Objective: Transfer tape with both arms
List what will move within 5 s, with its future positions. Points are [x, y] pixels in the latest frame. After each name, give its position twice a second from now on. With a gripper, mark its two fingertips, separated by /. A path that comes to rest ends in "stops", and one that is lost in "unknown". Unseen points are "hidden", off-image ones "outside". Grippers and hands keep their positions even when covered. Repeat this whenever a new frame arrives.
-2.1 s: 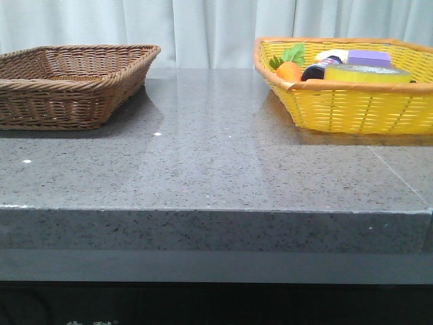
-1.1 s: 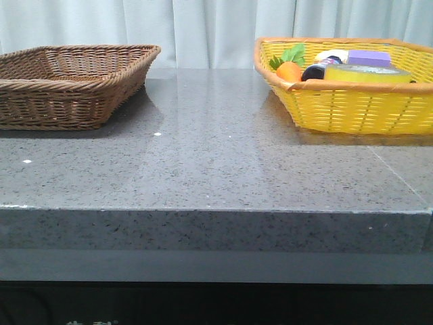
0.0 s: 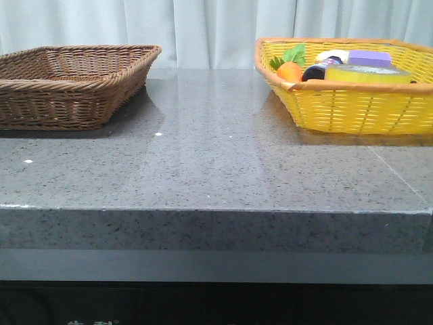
yellow tape roll: [368, 85] [368, 85] [368, 85] [368, 85] [368, 85] [372, 75] [381, 50] hidden [186, 62] [183, 146] [183, 146]
robot's right gripper: outside outside outside outside [383, 54]/[427, 63] [391, 78]/[409, 81] [404, 37]/[421, 40] outside [208, 70]/[226, 70] [196, 112]/[225, 109] outside

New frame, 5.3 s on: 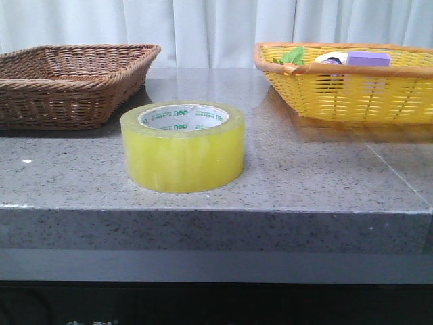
yellow tape roll: [183, 146] [183, 146] [183, 146] [183, 146] [183, 146] [159, 105] [118, 32] [73, 40] [50, 77] [47, 83] [47, 83]
robot's left gripper: outside outside outside outside/[37, 57] [131, 124]/[176, 116] [149, 136]/[167, 134] outside [30, 32]/[43, 31] [5, 56]/[38, 55] outside outside

